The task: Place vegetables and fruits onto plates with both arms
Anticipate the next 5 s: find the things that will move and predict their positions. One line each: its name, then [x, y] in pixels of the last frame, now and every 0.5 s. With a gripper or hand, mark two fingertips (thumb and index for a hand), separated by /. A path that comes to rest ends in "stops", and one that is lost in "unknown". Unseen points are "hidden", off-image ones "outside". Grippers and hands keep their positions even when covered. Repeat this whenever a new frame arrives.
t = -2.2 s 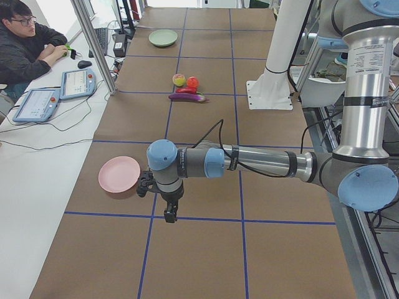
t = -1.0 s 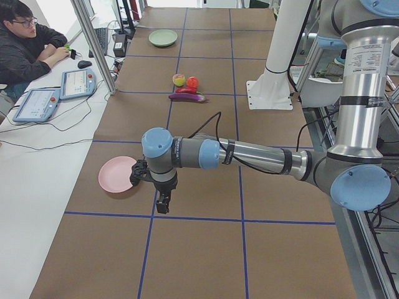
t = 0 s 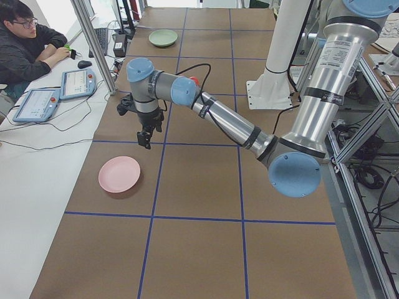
purple eggplant: hidden hidden hidden [188, 97] [188, 97] [188, 97] [188, 97] [188, 98] [185, 97] [180, 95] [174, 93]
human hand on the left: [65, 49]/[70, 51] [64, 49]/[68, 52] [62, 49]/[66, 52] [62, 49]/[66, 52] [66, 50]/[71, 52] [71, 50]/[76, 52] [74, 51]/[79, 53] [75, 52]/[81, 55] [76, 53]/[82, 56] stops
human hand on the right: [48, 45]/[54, 47] [48, 46]/[54, 48] [48, 46]/[53, 48] [47, 48]/[52, 49] [45, 51]/[46, 54] [43, 55]/[41, 59] [42, 57]/[39, 61] stops
robot's left gripper: [148, 149]/[159, 133] [155, 123]/[163, 109] [170, 106]/[175, 93] [177, 103]/[180, 91] [183, 101]/[185, 90] [189, 100]/[192, 89] [191, 103]/[194, 93] [191, 104]/[194, 95] [193, 102]/[194, 98] [187, 97]/[188, 93] [174, 96]/[175, 92]
robot's right gripper: [202, 5]/[203, 2] [201, 6]/[202, 3] [200, 8]/[200, 4] [199, 8]/[198, 4] [198, 7]/[197, 4] [198, 7]/[197, 4] [198, 7]/[197, 4] [198, 7]/[197, 4] [197, 7]/[197, 4] [190, 7]/[190, 3] [181, 18]/[182, 14]

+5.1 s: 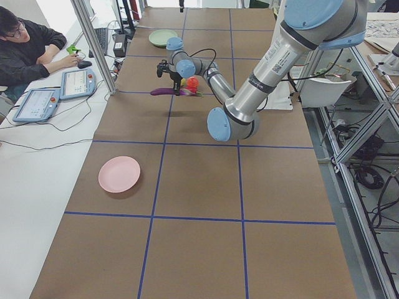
purple eggplant: [173, 92] [147, 107] [123, 125] [105, 154] [109, 163] [115, 171] [119, 177] stops
human hand on the right: [42, 58]/[37, 62] [54, 49]/[55, 50] [66, 44]/[71, 44] [77, 50]/[82, 53] stops
robot's left gripper: [171, 97]/[172, 93] [151, 107]/[153, 103] [128, 131]/[131, 127] [111, 159]/[115, 155] [118, 171]/[122, 168] [122, 180]/[127, 177] [115, 181]/[128, 174] [114, 171]/[127, 163] [114, 169]/[127, 160] stops
robot's right gripper: [179, 21]/[181, 17] [174, 39]/[177, 33] [170, 55]/[173, 48] [168, 69]/[172, 62] [170, 73]/[173, 66] [170, 74]/[174, 67] [172, 76]/[175, 69] [174, 80]/[177, 72] [176, 82]/[178, 73] [177, 84]/[179, 75] [179, 85]/[181, 76]

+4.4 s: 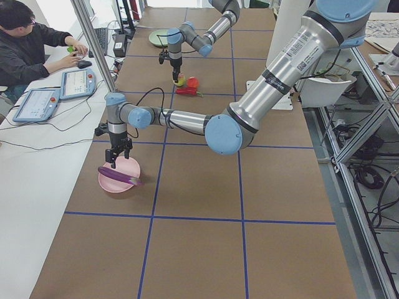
red chili pepper: [188, 91] [188, 91] [188, 91] [188, 91] [188, 91] [188, 91] [188, 91] [188, 91] [186, 91] [184, 90] [177, 90]
yellow-pink peach: [179, 80] [178, 78] [177, 75] [166, 57] [155, 37] [153, 31] [151, 25] [151, 24] [154, 24] [156, 26] [159, 28]
robot's left gripper: [114, 168]/[127, 159] [114, 166]/[126, 158] [117, 154]/[128, 145] [133, 123]/[139, 112] [157, 98]/[160, 87] [174, 92]/[175, 81] [180, 92]/[181, 82] [180, 94]/[180, 86] [183, 95]/[183, 88] [184, 95]/[184, 91] [172, 92]/[172, 88]
robot's right gripper: [177, 83]/[179, 74] [179, 85]/[180, 76] [176, 81]/[178, 73] [165, 63]/[168, 57] [154, 42]/[156, 35] [152, 31]/[153, 24] [152, 30]/[152, 23] [153, 30]/[153, 22] [156, 29]/[155, 22] [157, 31]/[157, 23] [161, 34]/[161, 26]

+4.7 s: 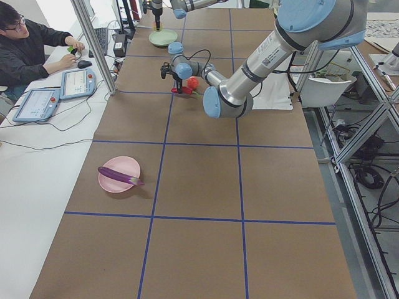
red chili pepper: [183, 90] [171, 90] [159, 89] [147, 93] [132, 108] [128, 131] [125, 154] [125, 163] [124, 168] stops
yellow-pink peach: [158, 26] [161, 30] [164, 34] [166, 38] stops
robot's left gripper: [180, 94]/[180, 90] [165, 92]/[165, 88] [155, 92]/[155, 88] [144, 94]/[145, 90] [128, 110]/[131, 107] [122, 138]/[126, 134] [120, 157]/[124, 154] [119, 166]/[122, 163] [116, 164]/[125, 157] [110, 157]/[121, 149] [109, 154]/[120, 146]
robot's right gripper: [159, 32]/[158, 24] [163, 37]/[163, 30] [167, 42]/[166, 35] [166, 42]/[165, 35] [165, 41]/[165, 35] [168, 46]/[170, 41] [172, 56]/[175, 51] [175, 62]/[178, 56] [180, 68]/[182, 62] [188, 78]/[190, 72] [190, 83]/[193, 76]

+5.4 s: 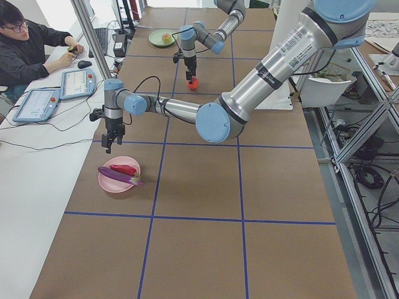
round red fruit: [193, 83] [193, 83] [189, 78] [179, 64] [169, 49] [161, 34] [156, 23] [156, 24] [160, 28] [161, 30] [162, 32]
robot's left gripper: [109, 153]/[119, 145] [108, 152]/[119, 144] [108, 151]/[119, 143] [114, 141]/[124, 133] [126, 125]/[135, 116] [137, 122]/[147, 112] [140, 127]/[149, 117] [139, 129]/[148, 118] [139, 130]/[148, 119] [138, 130]/[147, 119] [131, 136]/[142, 125]
robot's right gripper: [191, 85]/[194, 78] [191, 87]/[194, 79] [189, 86]/[192, 80] [180, 73]/[184, 68] [167, 56]/[171, 51] [159, 35]/[160, 30] [155, 26]/[156, 20] [157, 29]/[157, 22] [162, 34]/[162, 28] [162, 31]/[162, 25] [166, 16]/[167, 10]

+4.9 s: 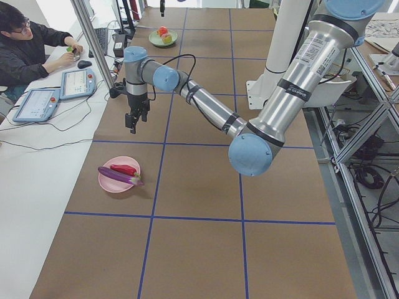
robot's left gripper: [133, 133]/[144, 123] [126, 154]/[140, 141] [121, 183]/[137, 166] [130, 214]/[146, 194] [140, 242]/[155, 221] [143, 234]/[156, 212] [158, 232]/[169, 210] [159, 220]/[168, 197] [161, 214]/[170, 193] [163, 217]/[172, 195] [163, 219]/[172, 197]
robot's right gripper: [164, 19]/[165, 13] [180, 8]/[180, 2] [190, 4]/outside [196, 2]/outside [202, 4]/outside [206, 6]/[206, 1] [205, 6]/[204, 2] [203, 8]/[202, 4] stops

